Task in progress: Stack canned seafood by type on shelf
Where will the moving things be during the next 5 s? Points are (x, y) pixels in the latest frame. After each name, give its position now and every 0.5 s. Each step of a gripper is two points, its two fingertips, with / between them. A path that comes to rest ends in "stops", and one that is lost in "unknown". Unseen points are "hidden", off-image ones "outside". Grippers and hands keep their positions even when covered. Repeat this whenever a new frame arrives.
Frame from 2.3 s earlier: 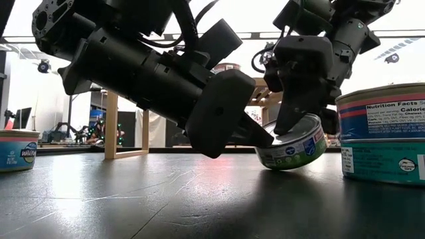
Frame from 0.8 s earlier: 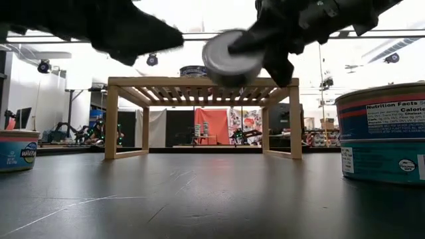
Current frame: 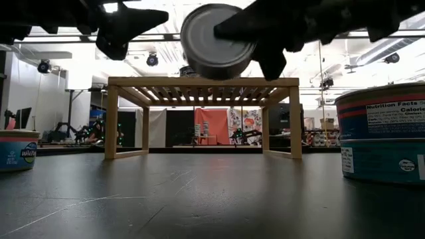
green-label seafood can: (218, 41) (208, 38) (183, 24) (182, 21) (183, 18) (184, 17) (187, 18) (188, 20) (188, 20) hidden hidden
left gripper: (168, 16)/(147, 0) (169, 39)/(157, 5) (171, 35)/(151, 0) (170, 28)/(152, 0) (175, 26)/(160, 0) (186, 31)/(177, 0) (189, 31)/(186, 11) (189, 31)/(187, 12) (189, 25)/(185, 10) (191, 10)/(184, 4) (193, 0)/(183, 0)
right gripper: (214, 31)/(224, 46) (204, 27)/(213, 44) (181, 13)/(189, 33) (181, 9)/(189, 29) (181, 6)/(190, 27) (183, 5)/(191, 25) (188, 4)/(194, 29) (198, 0)/(201, 32) (211, 0)/(213, 28) (222, 0)/(224, 18) (229, 0)/(231, 13)

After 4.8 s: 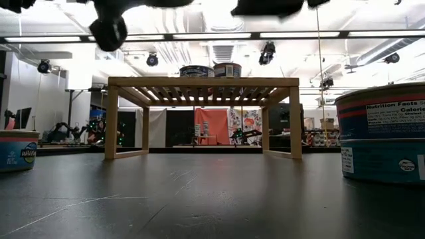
right gripper: (229, 0)/(231, 13) outside outside outside outside outside outside outside (240, 63)/(236, 52) stops

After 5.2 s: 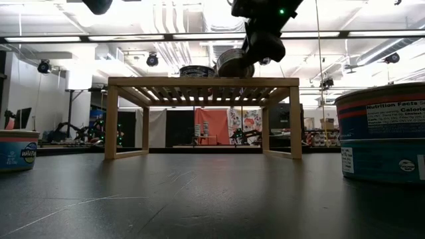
green-label seafood can: (235, 64) (235, 67) (233, 72) stops
left gripper: outside outside outside outside outside outside outside (165, 6)/(161, 2) (169, 10)/(166, 6) (173, 15)/(171, 11) (175, 18)/(173, 14)
right gripper: (239, 66)/(235, 55) (238, 70)/(234, 60) (235, 75)/(232, 66) (237, 71)/(235, 65) (242, 64)/(241, 59) outside outside outside outside (361, 66)/(351, 37) (358, 66)/(351, 37)

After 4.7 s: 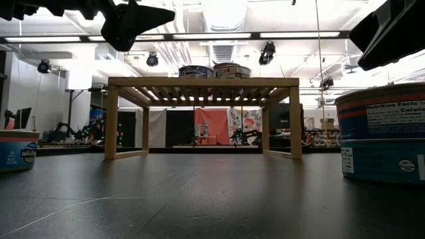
left gripper: (175, 17)/(173, 13) (175, 19)/(173, 15) (176, 21)/(174, 17) (176, 24)/(174, 20) (177, 22)/(175, 18) (185, 17)/(183, 13) (204, 19)/(202, 14) (236, 14)/(234, 9) (275, 14)/(276, 6) (307, 33)/(311, 24) (334, 59)/(339, 53)
right gripper: (361, 66)/(351, 37) (357, 67)/(351, 37) (353, 67)/(350, 37) (349, 68)/(350, 37) (359, 60)/(359, 30) (387, 54)/(391, 37) (400, 53)/(407, 42) (396, 52)/(403, 44) (398, 56)/(405, 48) (401, 59)/(409, 51) (401, 60)/(409, 51)

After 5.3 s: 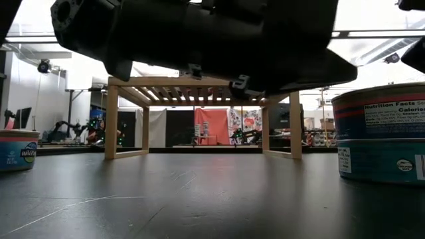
dark blue can with pink stripes: (393, 113) (393, 113) (393, 113) (393, 113) (392, 113) (392, 113) (392, 112) (390, 111) (388, 106) (389, 106) (386, 104)
left gripper: (352, 76)/(357, 72) (361, 81)/(367, 77) (361, 86)/(367, 81) (360, 87)/(366, 82) (359, 87)/(365, 82) (360, 87)/(365, 82) (360, 87)/(365, 82) (358, 87)/(363, 82) (355, 90)/(361, 85) (354, 89)/(360, 85) (356, 94)/(361, 90)
right gripper: (401, 60)/(409, 51) (424, 63)/(424, 65) (424, 64)/(424, 75) (424, 64)/(424, 81) (424, 64)/(424, 86) (424, 61)/(424, 86) (423, 63)/(424, 92) (411, 63)/(424, 100) (403, 61)/(424, 105) (400, 69)/(424, 109) (390, 75)/(419, 110)

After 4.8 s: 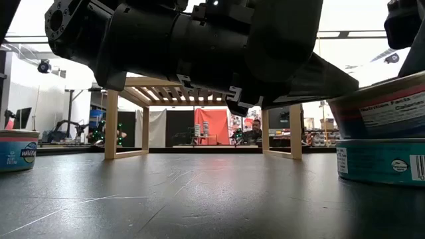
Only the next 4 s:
dark blue can with pink stripes: (389, 108) (382, 100) (378, 95) (375, 84) (347, 53) (304, 20) (266, 13) (258, 21) (251, 30)
left gripper: (354, 88)/(359, 84) (358, 100)/(364, 97) (359, 105)/(366, 102) (360, 98)/(366, 95) (316, 53)/(318, 51) (256, 0)/(252, 0) outside outside outside
right gripper: (398, 77)/(424, 112) (380, 73)/(413, 109) (377, 75)/(408, 109) (379, 64)/(406, 98) (353, 33)/(371, 65) (311, 3)/(318, 30) (271, 0)/(275, 22) (264, 9)/(268, 30) (257, 19)/(262, 37)

